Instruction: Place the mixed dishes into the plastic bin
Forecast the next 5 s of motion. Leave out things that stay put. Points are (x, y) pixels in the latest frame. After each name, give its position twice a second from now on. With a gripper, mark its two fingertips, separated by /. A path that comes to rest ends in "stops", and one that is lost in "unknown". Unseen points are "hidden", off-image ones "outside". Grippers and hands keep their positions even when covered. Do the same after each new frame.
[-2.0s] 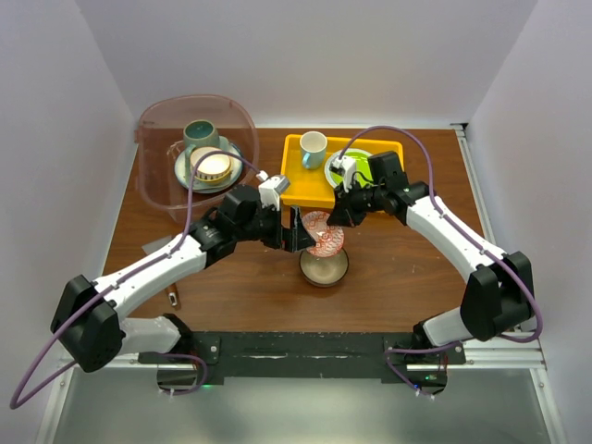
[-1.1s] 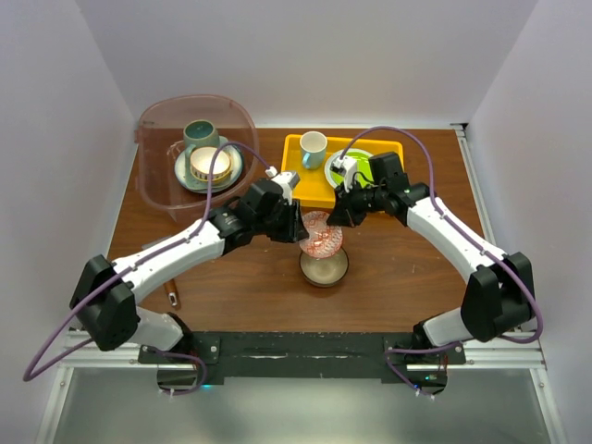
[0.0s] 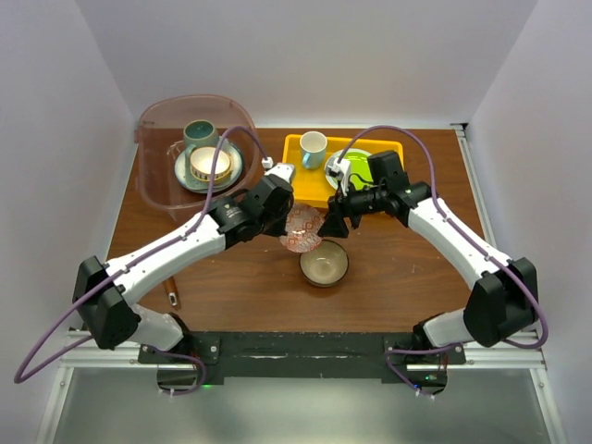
red patterned bowl: (302, 228) (270, 202) (241, 173) (230, 159) (219, 146) (214, 140) (213, 138) (211, 140) (211, 147) (210, 153) (208, 158)
robot's left gripper: (280, 223)/(282, 223) (248, 199)/(249, 199) (222, 172)/(223, 172) (207, 153)/(208, 153) (200, 147)/(201, 147) (197, 143)/(198, 143) (197, 143)/(198, 143) (195, 144)/(196, 144) (194, 153)/(195, 153) (193, 158)/(194, 158) (187, 160)/(198, 158)

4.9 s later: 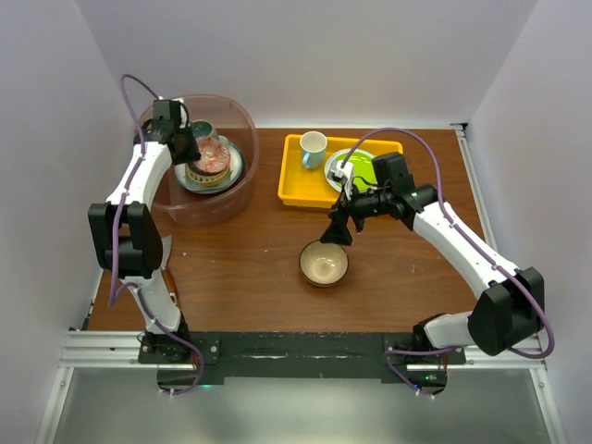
robot's left gripper: (189, 160)/(197, 158) (174, 150)/(197, 145) (156, 145)/(188, 137) (144, 150)/(180, 140) (154, 159)/(189, 151) (162, 166)/(196, 160) (170, 168)/(202, 164) (176, 168)/(206, 166) (181, 171)/(210, 170) (188, 176)/(216, 176) (197, 182)/(222, 182)
robot's right gripper: (320, 240)/(328, 217) (322, 240)/(329, 216) (325, 242)/(331, 216) (328, 242)/(334, 216) (328, 243)/(334, 216) (328, 246)/(334, 221) (329, 248)/(335, 223) (329, 250)/(335, 225) (328, 252)/(334, 228) (328, 257)/(338, 233) (330, 258)/(339, 240)

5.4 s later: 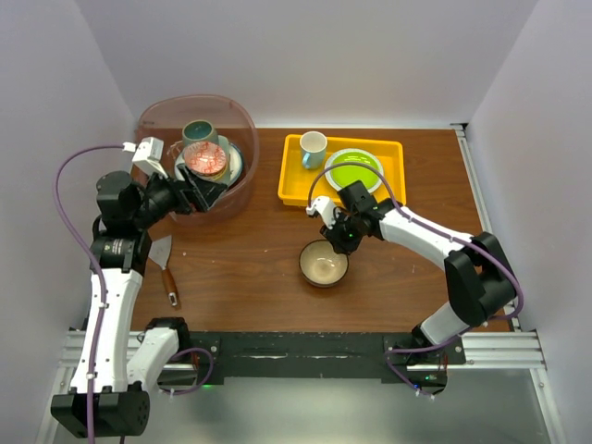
beige bowl with dark rim: (324, 264) (325, 267) (332, 261) (333, 255) (332, 252) (332, 252) (331, 252) (331, 252) (330, 251) (328, 251) (321, 252)
robot's left gripper: (201, 184)/(225, 184) (221, 195)/(243, 196) (259, 217)/(282, 221) (282, 232)/(308, 237) (286, 235)/(315, 239) (289, 235)/(318, 240) (291, 238)/(321, 243) (292, 240)/(322, 246) (294, 240)/(321, 245) (305, 246)/(305, 246) (299, 243)/(300, 244)
robot's right gripper: (335, 251)/(337, 247) (333, 249)/(333, 248) (339, 245)/(340, 244) (341, 238)/(341, 237) (342, 236)/(342, 235) (342, 235)/(342, 235) (341, 235)/(341, 235) (340, 236)/(341, 235) (339, 236)/(340, 235) (339, 236)/(339, 235) (333, 238)/(335, 234)

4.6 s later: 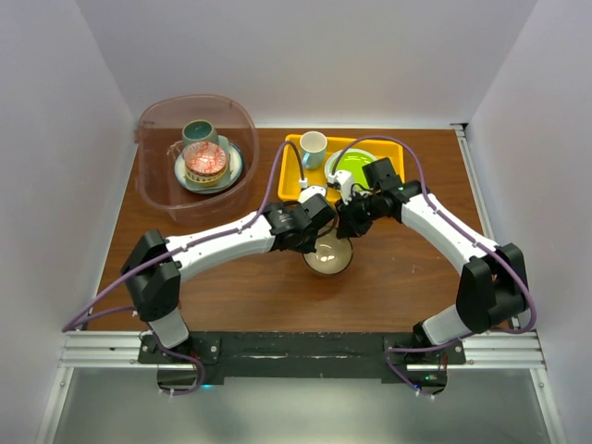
beige bowl with dark rim: (327, 251) (316, 249) (294, 229) (268, 200) (238, 175) (208, 160) (189, 152) (179, 146) (185, 138) (200, 135) (205, 146)
robot's left gripper: (303, 244)/(305, 245) (294, 243)/(295, 243) (270, 222)/(272, 222) (244, 194)/(245, 194) (211, 172)/(213, 173) (181, 160)/(182, 160) (165, 156)/(166, 155) (157, 158)/(158, 158) (164, 145)/(165, 144) (181, 140)/(182, 139) (181, 152)/(183, 151)
robot's right gripper: (338, 235)/(338, 234) (328, 240)/(334, 229) (327, 245)/(332, 221) (328, 247)/(331, 223) (328, 250)/(332, 226) stops

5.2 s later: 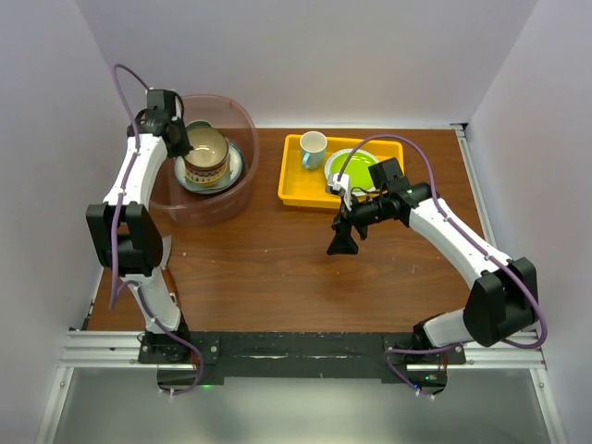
robot's left gripper: (182, 153)/(183, 153) (179, 145)/(185, 144) (177, 145)/(187, 143) (168, 137)/(193, 130) (161, 131)/(194, 124) (157, 156)/(192, 153) (156, 172)/(191, 170) (153, 174)/(189, 173) stops
robot's right gripper: (327, 252)/(332, 228) (327, 252)/(332, 228) (327, 252)/(332, 228) (328, 252)/(332, 228) (340, 220)/(353, 194) (361, 173)/(389, 155) (380, 155)/(416, 145) (387, 151)/(425, 143) (386, 152)/(424, 145) stops

